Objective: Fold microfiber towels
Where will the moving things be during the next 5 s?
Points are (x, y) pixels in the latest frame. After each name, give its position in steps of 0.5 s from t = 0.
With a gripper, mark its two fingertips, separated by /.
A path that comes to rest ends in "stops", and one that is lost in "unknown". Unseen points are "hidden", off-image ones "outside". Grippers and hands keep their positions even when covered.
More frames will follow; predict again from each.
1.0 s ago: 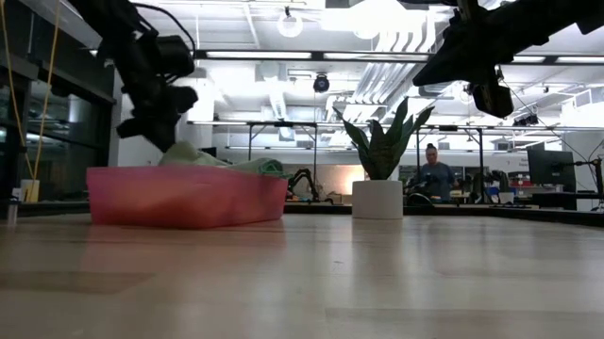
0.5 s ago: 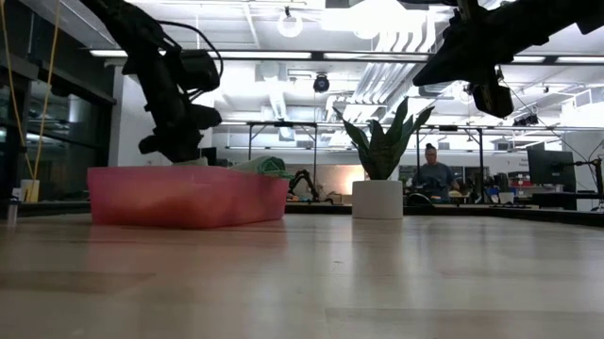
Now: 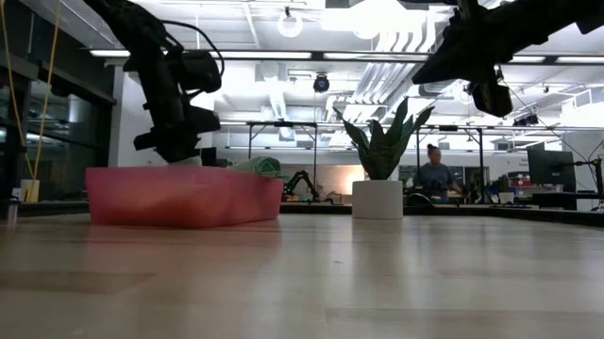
robot's left gripper: (189, 166)/(189, 166) (205, 127)/(205, 127) (201, 129)/(201, 129) (206, 166)/(206, 166) (205, 184)/(205, 184) (228, 140)/(228, 140) outside outside (149, 13)/(149, 13) (153, 51)/(153, 51) (153, 52)/(153, 52)
robot's right gripper: (415, 81)/(415, 81) (413, 79)/(413, 79) (413, 80)/(413, 80) (413, 80)/(413, 80) (414, 80)/(414, 80) (413, 78)/(413, 78) (392, 26)/(392, 26) (392, 7)/(392, 7) outside outside (429, 32)/(429, 32)

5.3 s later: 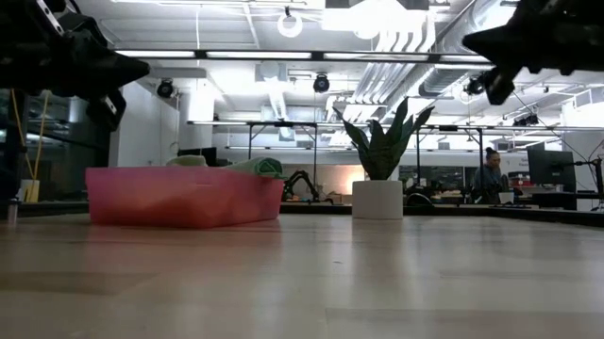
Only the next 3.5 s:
robot's right gripper: (462, 42)/(462, 42) (474, 71)/(474, 71) (475, 78)/(475, 78) (472, 85)/(472, 85) stops

